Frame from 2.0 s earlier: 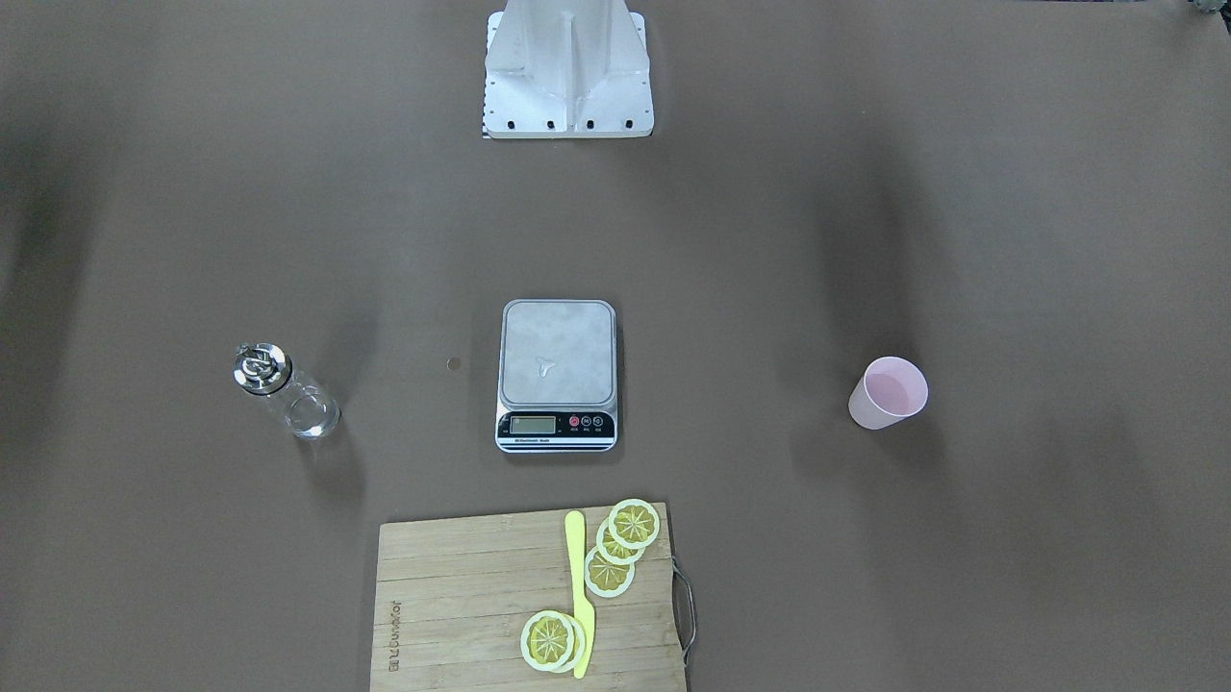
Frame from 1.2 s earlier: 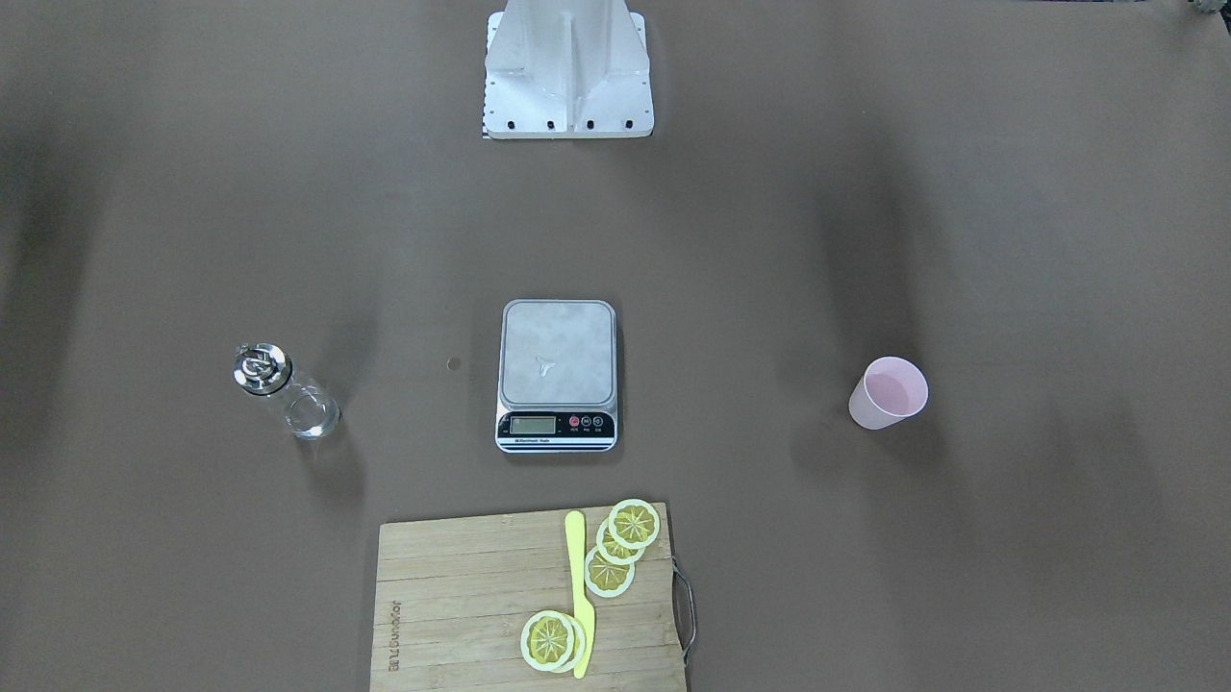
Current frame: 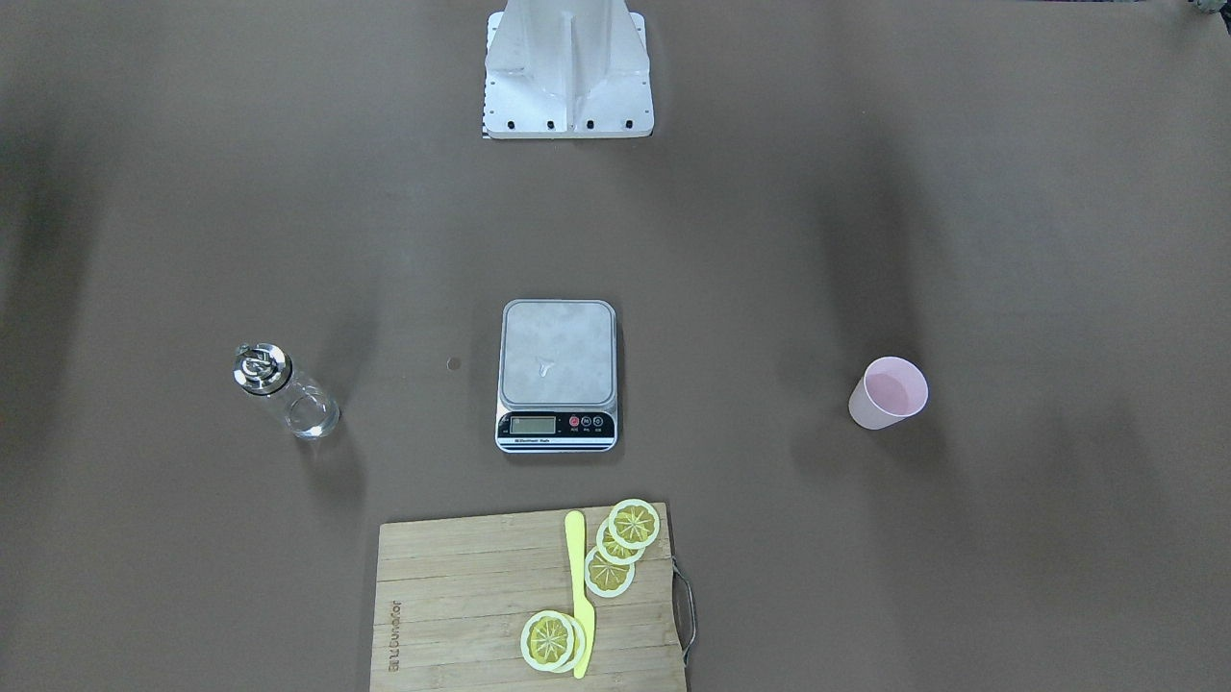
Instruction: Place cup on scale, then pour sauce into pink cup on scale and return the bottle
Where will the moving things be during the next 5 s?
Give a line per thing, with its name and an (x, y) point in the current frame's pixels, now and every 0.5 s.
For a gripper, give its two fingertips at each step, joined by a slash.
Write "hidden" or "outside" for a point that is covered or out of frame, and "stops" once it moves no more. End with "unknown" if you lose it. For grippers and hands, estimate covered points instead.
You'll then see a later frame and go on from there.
robot's left gripper: outside outside outside outside outside (1200, 321)/(1131, 338) (1029, 350)/(963, 366) (980, 368)/(923, 380) (950, 368)/(900, 377) (937, 377)/(897, 385) (923, 383)/(907, 386)

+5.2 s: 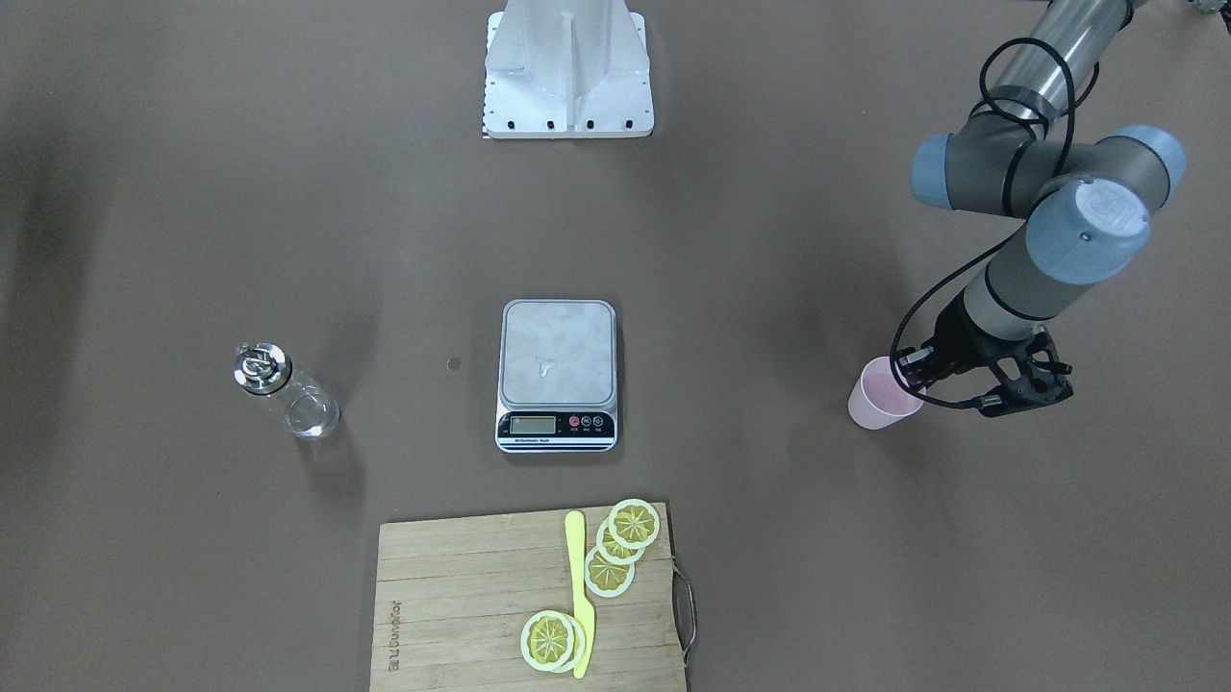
pink plastic cup: (885, 392) (873, 383) (835, 373) (734, 359) (633, 344) (568, 333) stops
robot's left gripper: (917, 384)/(909, 385) (909, 373)/(907, 374) (862, 361)/(861, 361) (720, 330)/(718, 331) (608, 316)/(607, 317) (593, 310)/(592, 311) (589, 306)/(588, 307) (595, 300)/(578, 310) (622, 268)/(563, 299) (689, 237)/(622, 267) (712, 236)/(645, 266)

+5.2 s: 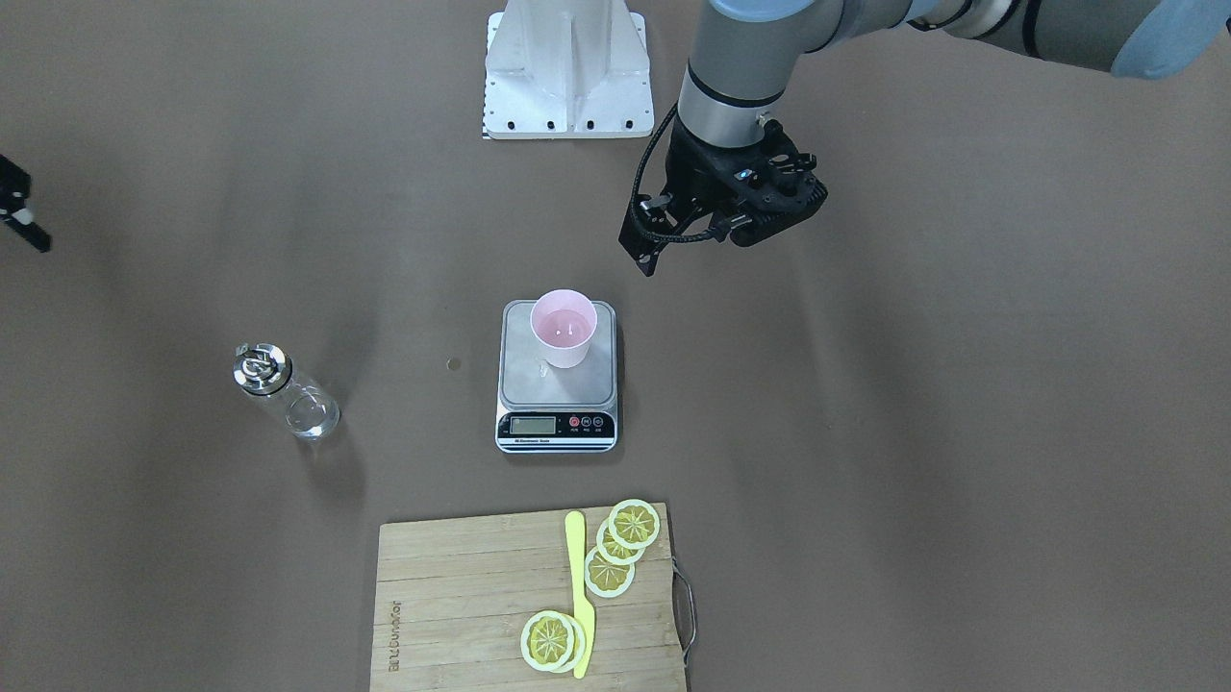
robot's left gripper: (714, 237)/(648, 267) (721, 241)/(655, 272) (726, 245)/(661, 277) (727, 247)/(662, 279) (728, 249)/(663, 281) (728, 250)/(663, 282) (728, 252)/(664, 285) stops
robot's right gripper: (47, 246)/outside (246, 252)/(162, 294) (271, 256)/(184, 293) (268, 261)/(185, 296) (279, 283)/(199, 316) (288, 309)/(210, 340) (313, 330)/(236, 360) (319, 347)/(241, 376) (316, 354)/(238, 381) (328, 370)/(253, 398) (332, 374)/(259, 403)

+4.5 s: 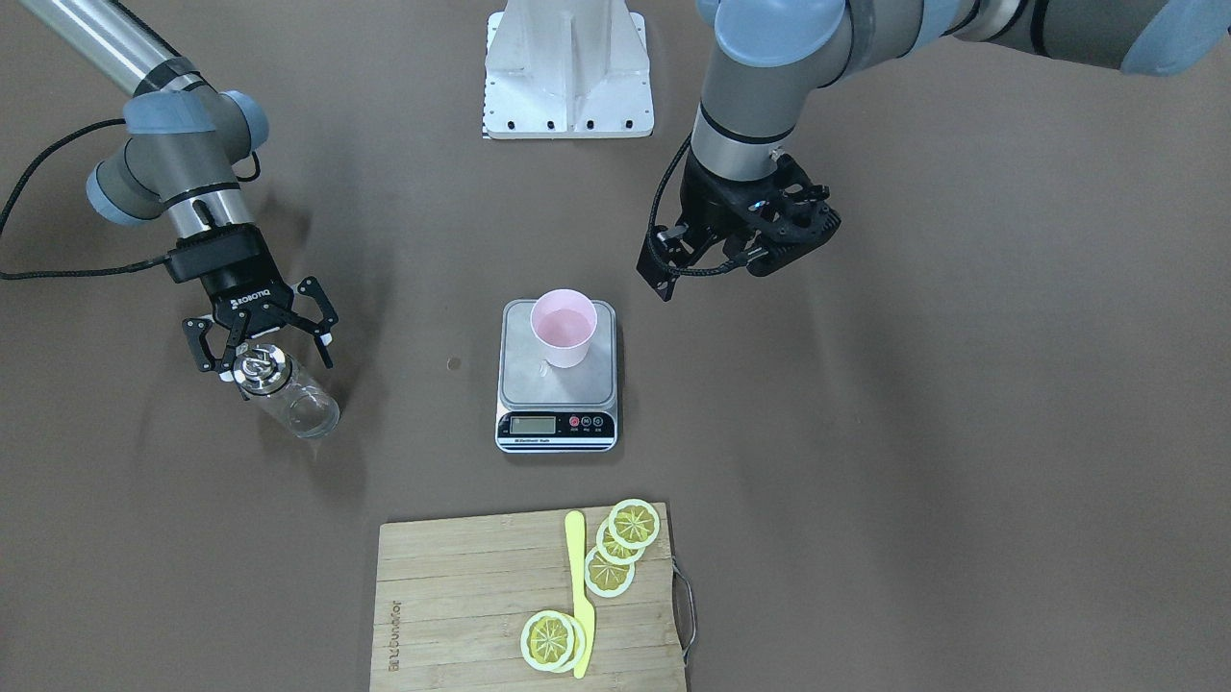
glass bottle with metal spout: (289, 392) (289, 392) (289, 392) (289, 392) (288, 392) (287, 392) (287, 392) (274, 400) (280, 405) (301, 408) (324, 406)
robot's left gripper: (729, 259)/(664, 292) (729, 259)/(665, 292) (729, 259)/(665, 292) (728, 259)/(664, 292) (728, 259)/(664, 293) (727, 260)/(663, 294) (726, 260)/(663, 293) (725, 258)/(661, 291) (726, 258)/(662, 292) (763, 271)/(697, 305) (903, 303)/(831, 332)
robot's right gripper: (327, 370)/(253, 398) (332, 374)/(259, 403) (330, 377)/(257, 406) (325, 384)/(253, 412) (331, 389)/(263, 416) (328, 395)/(263, 419) (323, 400)/(270, 421) (311, 407)/(257, 429) (303, 420)/(245, 443) (342, 438)/(280, 463) (355, 423)/(290, 446)

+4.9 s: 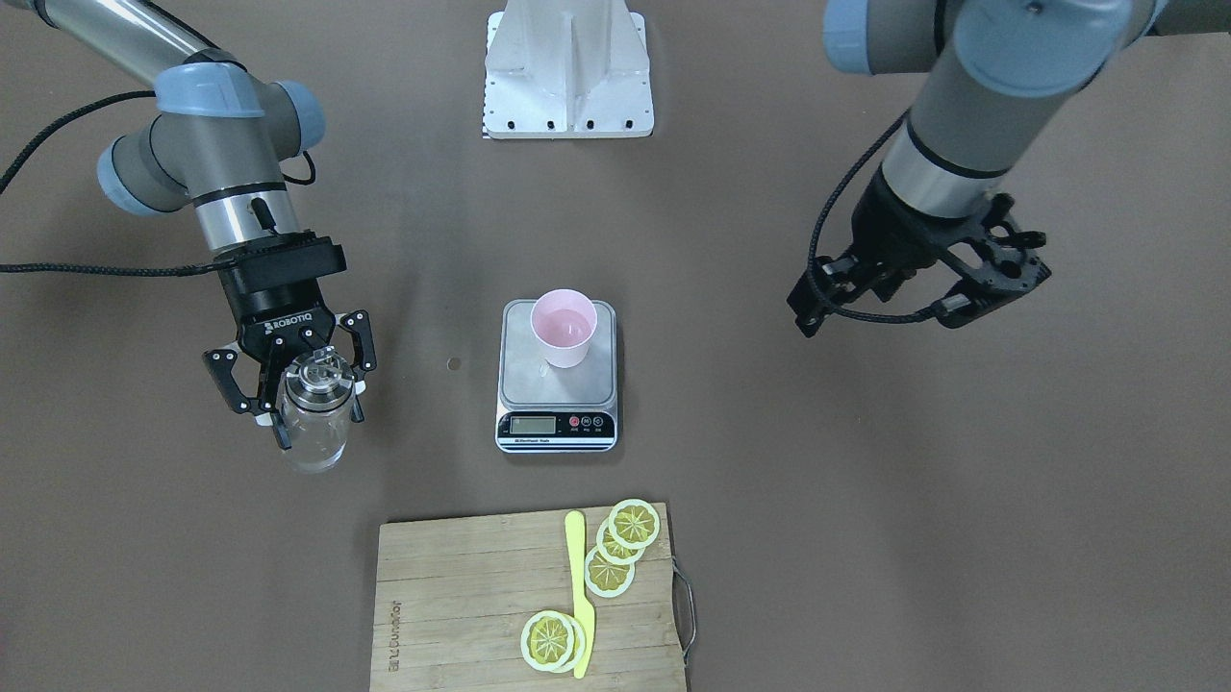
glass bottle with metal spout: (317, 409) (350, 390) (382, 371) (402, 357) (394, 353) (406, 349) (417, 346) (424, 342) (426, 338) (429, 333) (435, 330)
robot's left gripper: (873, 297)/(802, 327) (1021, 321)/(940, 336) (1110, 329)/(1024, 339) (1137, 334)/(1051, 344) (1140, 336)/(1055, 347) (1150, 338)/(1065, 351) stops
robot's right gripper: (352, 425)/(287, 448) (376, 414)/(316, 434) (436, 379)/(388, 390) (419, 378)/(381, 380) (408, 372)/(378, 363) (422, 361)/(403, 345) (424, 367)/(413, 349) (421, 372)/(415, 353) (422, 366)/(421, 346) (422, 361)/(425, 340) (429, 356)/(430, 333)

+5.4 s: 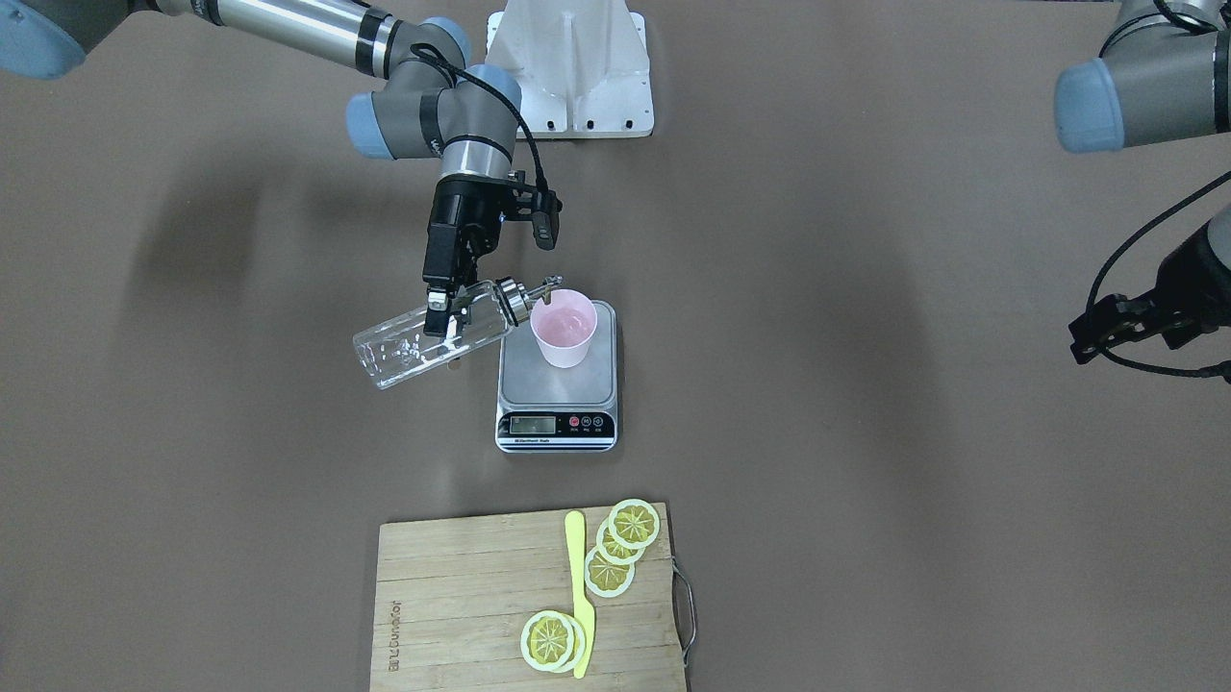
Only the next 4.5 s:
glass bottle with metal spout: (442, 334) (437, 347) (425, 359) (339, 379) (252, 399) (185, 418) (151, 436) (135, 446) stops
robot's left gripper: (1165, 344)/(1079, 356) (1165, 345)/(1079, 357) (1167, 345)/(1080, 357) (1175, 342)/(1086, 352) outside/(1156, 334) outside/(1223, 330) outside stops
robot's right gripper: (446, 359)/(432, 339) (460, 370)/(432, 357) (447, 383)/(399, 379) (389, 388)/(323, 393) (300, 414)/(224, 423) (223, 447)/(145, 458) (184, 467)/(115, 477) (166, 465)/(101, 473) (166, 460)/(103, 467) (180, 460)/(118, 468)

